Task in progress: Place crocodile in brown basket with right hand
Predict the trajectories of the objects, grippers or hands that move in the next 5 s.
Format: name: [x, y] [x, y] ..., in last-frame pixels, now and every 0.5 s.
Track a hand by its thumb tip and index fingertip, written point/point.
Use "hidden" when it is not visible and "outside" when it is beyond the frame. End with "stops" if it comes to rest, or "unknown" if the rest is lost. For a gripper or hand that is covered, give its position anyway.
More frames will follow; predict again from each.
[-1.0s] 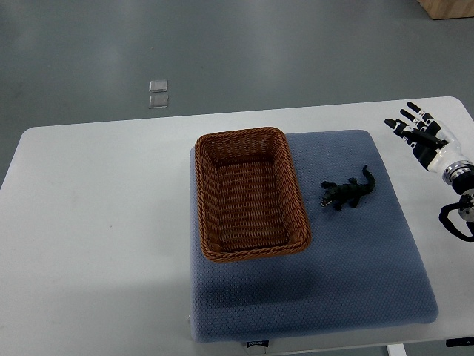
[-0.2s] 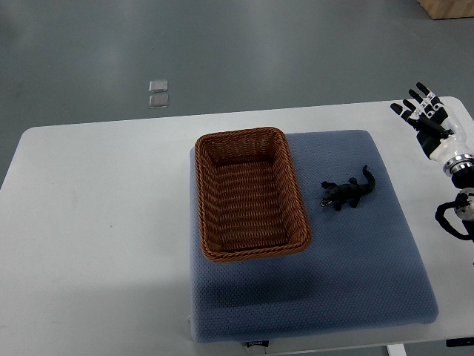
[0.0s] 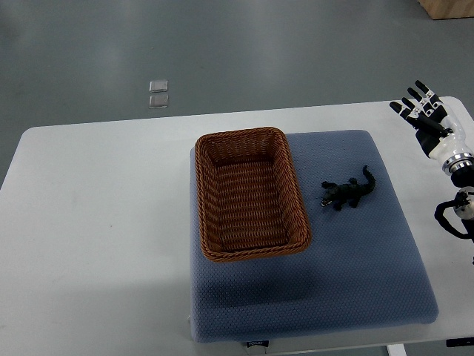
right robot hand: [391, 104]/[416, 82] [392, 104]/[416, 82] [389, 104]/[411, 75] [383, 105]/[399, 64] [369, 126]/[369, 75] [355, 165]/[332, 111] [360, 184]/[324, 140] [365, 201]/[320, 165] [370, 203]/[327, 172] [363, 203]/[325, 180] [360, 202]/[325, 184]

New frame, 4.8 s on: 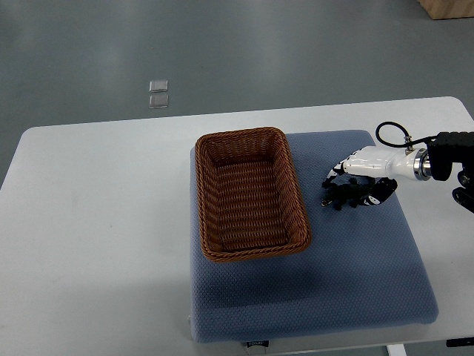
dark toy crocodile: [348, 191] [348, 191] [348, 190] [348, 190] [329, 157] [301, 135] [246, 160] [243, 182] [241, 192] [241, 197] [241, 197]
right robot hand: [360, 202]/[324, 185] [360, 202]/[327, 184] [359, 202]/[329, 183] [359, 202]/[331, 182] [341, 171]/[315, 148] [315, 150]/[287, 125] [263, 173]/[227, 152] [257, 192]/[222, 176] [266, 194]/[226, 174] [269, 181]/[228, 156] [285, 140]/[260, 102]

